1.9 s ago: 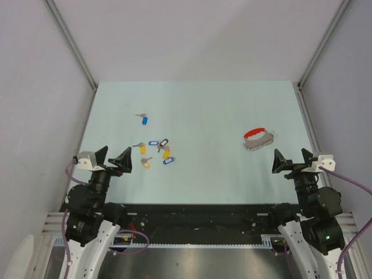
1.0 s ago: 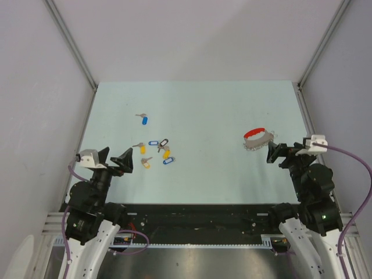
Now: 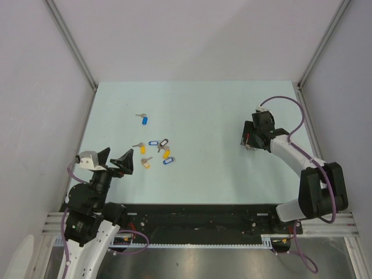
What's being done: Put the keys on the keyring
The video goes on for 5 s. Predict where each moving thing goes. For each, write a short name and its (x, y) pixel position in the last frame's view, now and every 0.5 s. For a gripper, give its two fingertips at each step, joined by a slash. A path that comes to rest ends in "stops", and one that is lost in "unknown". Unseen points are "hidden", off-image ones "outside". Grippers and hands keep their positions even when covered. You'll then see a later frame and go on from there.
metal key holder with red handle: (259, 139) (257, 140) (252, 140) (225, 155) (220, 161) (221, 160) (221, 160) hidden (221, 160) (214, 160) (202, 161)
robot's left gripper: (110, 147)/(131, 148) (113, 147)/(134, 149) (114, 147)/(135, 149) (116, 147)/(137, 149) (119, 148)/(139, 150) stops
robot's right gripper: (244, 142)/(258, 145) (245, 144)/(250, 145) (245, 144)/(245, 144) (214, 156)/(214, 156) (211, 168)/(215, 166) (213, 164)/(217, 163) (214, 166)/(215, 166) (211, 168)/(212, 167) (216, 157)/(228, 155) (219, 159)/(233, 157) (202, 169)/(213, 166)

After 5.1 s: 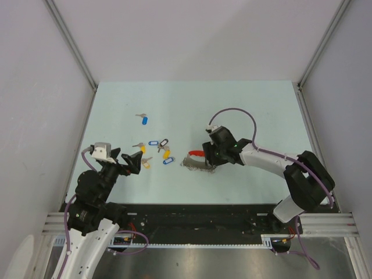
metal key holder with red handle: (199, 162) (199, 162) (199, 162) (198, 162) (196, 163) (194, 164) (194, 164) (194, 164) (195, 164) (206, 152) (209, 150)
robot's left gripper: (121, 148)/(141, 151) (121, 148)/(141, 151) (121, 148)/(141, 151) (121, 148)/(141, 151) (121, 148)/(141, 151) (122, 148)/(142, 151) (123, 148)/(143, 151) (124, 149)/(144, 151) (125, 149)/(144, 151) (125, 149)/(145, 151) (128, 158)/(147, 153)
robot's right gripper: (206, 164)/(216, 161) (213, 159)/(220, 157) (211, 165)/(217, 163) (211, 167)/(215, 166) (208, 171)/(212, 169) (204, 178)/(209, 175) (206, 172)/(211, 169) (206, 163)/(215, 159) (205, 160)/(211, 156) (219, 152)/(222, 151) (217, 148)/(230, 146)

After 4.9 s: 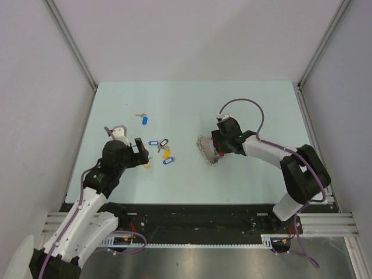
key with yellow tag: (146, 163) (146, 163) (146, 163) (146, 163) (162, 155) (189, 161) (194, 169) (193, 171) (193, 171) (193, 171) hidden
robot's left gripper: (127, 156)/(147, 152) (136, 163)/(148, 158) (142, 159)/(147, 157) (143, 158)/(144, 158) (156, 152)/(156, 152) (193, 158)/(193, 158) (191, 170)/(192, 170) (184, 165)/(196, 164) (182, 160)/(198, 163) (185, 159)/(200, 165) (206, 158)/(217, 166)
robot's right gripper: (217, 150)/(230, 148) (218, 146)/(233, 144) (216, 148)/(231, 145) (214, 149)/(228, 147) (214, 149)/(227, 147) (217, 148)/(232, 146) (216, 150)/(230, 148) (219, 159)/(226, 158) (216, 162)/(220, 162) (212, 162)/(214, 162) (222, 148)/(232, 148)

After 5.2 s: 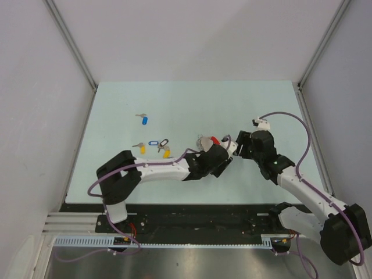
metal key holder with red handle: (209, 150) (209, 150) (209, 150) (208, 149) (204, 145) (196, 143) (195, 145) (197, 141) (205, 151) (207, 156) (207, 157)
robot's left gripper: (214, 160)/(221, 167) (211, 163)/(215, 168) (213, 162)/(216, 165) (214, 163)/(214, 163) (204, 142)/(204, 142) (198, 126)/(198, 126) (198, 129)/(198, 129) (202, 133)/(202, 133) (204, 135)/(204, 135) (207, 137)/(207, 137) (207, 139)/(207, 139)
robot's right gripper: (233, 146)/(245, 147) (245, 147)/(259, 150) (247, 146)/(260, 150) (246, 146)/(259, 150) (234, 143)/(248, 143) (213, 136)/(222, 130) (203, 141)/(209, 132) (201, 145)/(206, 136) (208, 140)/(211, 134) (207, 140)/(208, 136) (207, 140)/(207, 138)

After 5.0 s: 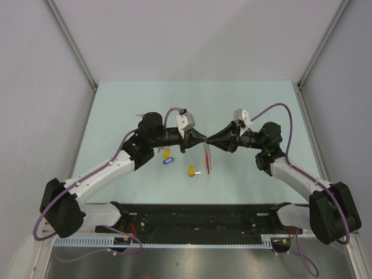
robot's left gripper: (207, 139)/(207, 139) (205, 138)/(206, 141) (198, 133)/(201, 143) (196, 134)/(200, 144) (204, 142)/(205, 147) (205, 146)/(205, 148) (206, 148)/(206, 148) (206, 144)/(206, 144) (207, 146)/(207, 146) stops
robot's right gripper: (207, 140)/(207, 138) (207, 141)/(207, 141) (206, 136)/(206, 136) (209, 140)/(209, 140) (208, 146)/(208, 146) (207, 147)/(207, 147) (207, 149)/(207, 149) (212, 139)/(215, 135) (212, 142)/(215, 139) (213, 145)/(216, 142) (212, 144)/(215, 142)

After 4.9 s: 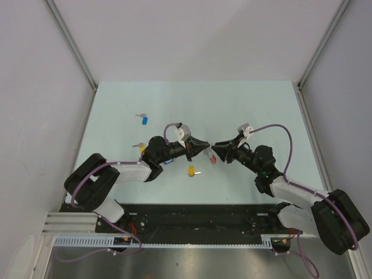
robot's left gripper: (210, 144)/(210, 144) (210, 145)/(210, 145) (210, 146)/(210, 146) (209, 146)/(209, 146) (202, 144)/(207, 151) (198, 145)/(202, 154) (202, 136)/(206, 144) (206, 139)/(208, 144) (206, 140)/(208, 142) (207, 141)/(208, 141) (205, 140)/(205, 140)

